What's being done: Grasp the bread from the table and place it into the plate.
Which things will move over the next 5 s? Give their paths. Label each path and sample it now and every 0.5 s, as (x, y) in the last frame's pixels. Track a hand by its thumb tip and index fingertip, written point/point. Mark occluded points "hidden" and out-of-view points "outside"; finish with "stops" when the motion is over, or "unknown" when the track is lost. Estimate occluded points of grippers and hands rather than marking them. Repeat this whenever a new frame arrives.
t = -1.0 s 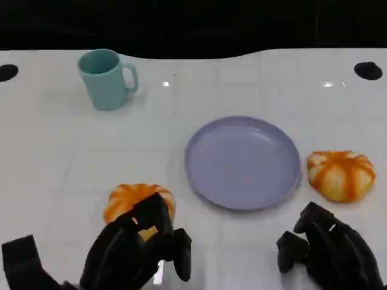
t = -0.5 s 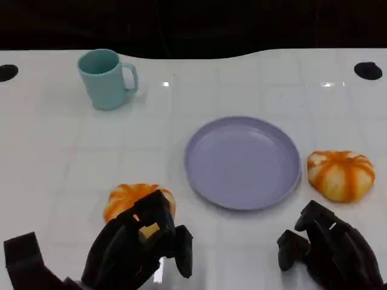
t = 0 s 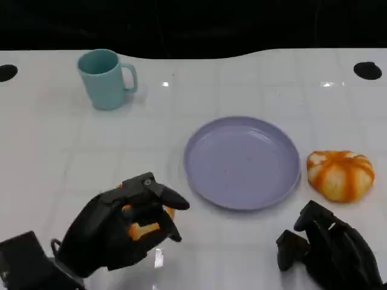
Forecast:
round orange-striped bread: (140, 212) (140, 212) (142, 210) (143, 205) (148, 178) (181, 146) (214, 148) (233, 170) (234, 176) stops
left black robot hand: (179, 240)/(188, 206) (150, 260)/(178, 181) (147, 250)/(171, 183) (151, 233)/(165, 187) (163, 198)/(167, 164) (197, 164)/(199, 129) (223, 168)/(235, 130) (221, 185)/(251, 125) (215, 189)/(246, 129) (215, 214)/(220, 176) (201, 278)/(184, 240)

